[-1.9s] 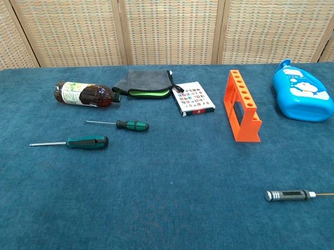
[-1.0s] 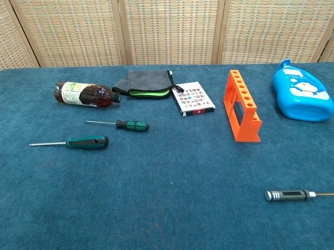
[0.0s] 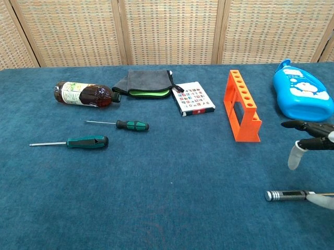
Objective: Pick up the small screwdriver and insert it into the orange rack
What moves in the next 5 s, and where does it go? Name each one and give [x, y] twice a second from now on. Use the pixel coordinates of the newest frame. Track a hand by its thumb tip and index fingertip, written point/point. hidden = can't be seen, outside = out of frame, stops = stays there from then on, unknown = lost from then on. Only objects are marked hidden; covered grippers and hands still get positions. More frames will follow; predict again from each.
small black and silver screwdriver: [300, 195] [300, 195] [300, 195] [300, 195] [299, 194] [315, 129] hidden [312, 13] [267, 26] [251, 38] [244, 42]
right robot hand: [307, 197]/[292, 168] [286, 198]/[274, 178] [285, 199]/[276, 181] [281, 203]/[272, 185] [279, 201]/[274, 186] [302, 125]/[300, 109] outside outside outside [246, 18]/[252, 8] [239, 21]/[245, 13]

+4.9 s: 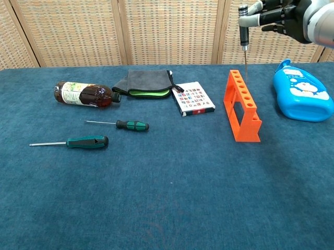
small black and silver screwdriver: [245, 42] [240, 43] [235, 45] [235, 43] [240, 39] [245, 46] [247, 56] [244, 52] [235, 44] [236, 44] [238, 45]
right robot hand: [240, 21]/[246, 13] [236, 22]/[242, 14] [231, 25]/[237, 17] [230, 22]/[237, 14] [235, 18]/[242, 9] [241, 26]/[248, 17] [243, 38]/[249, 29] [238, 32]/[245, 24] [229, 23]/[236, 14] [232, 24]/[238, 15] [235, 26]/[242, 18]

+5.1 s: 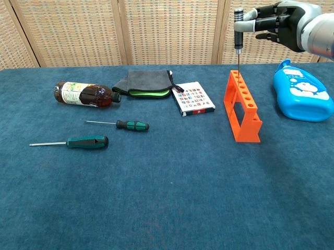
small black and silver screwdriver: [239, 45] [241, 38] [245, 41] [247, 51] [247, 47] [246, 43] [244, 48] [244, 55] [248, 68] [247, 74] [246, 76]
right robot hand: [235, 27]/[242, 18] [238, 19]/[245, 10] [241, 23]/[248, 14] [243, 33]/[250, 25] [243, 28]/[250, 19] [242, 25]/[249, 16] [241, 29]/[248, 21] [242, 38]/[248, 30] [248, 53]/[255, 45] [250, 60]/[258, 52] [246, 63]/[254, 54]

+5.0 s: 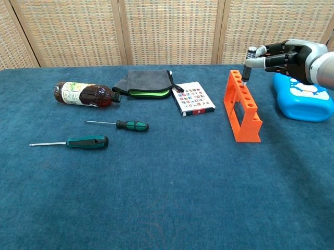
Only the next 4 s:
small black and silver screwdriver: [246, 76] [246, 78] [245, 79] [243, 79] [243, 80] stops
right robot hand: [246, 63]/[254, 54] [245, 65]/[252, 57] [244, 65]/[251, 57] [242, 65]/[249, 57] [242, 67]/[249, 58] [244, 69]/[251, 61] [243, 75]/[248, 61] [257, 78]/[261, 55] [281, 75]/[285, 47]

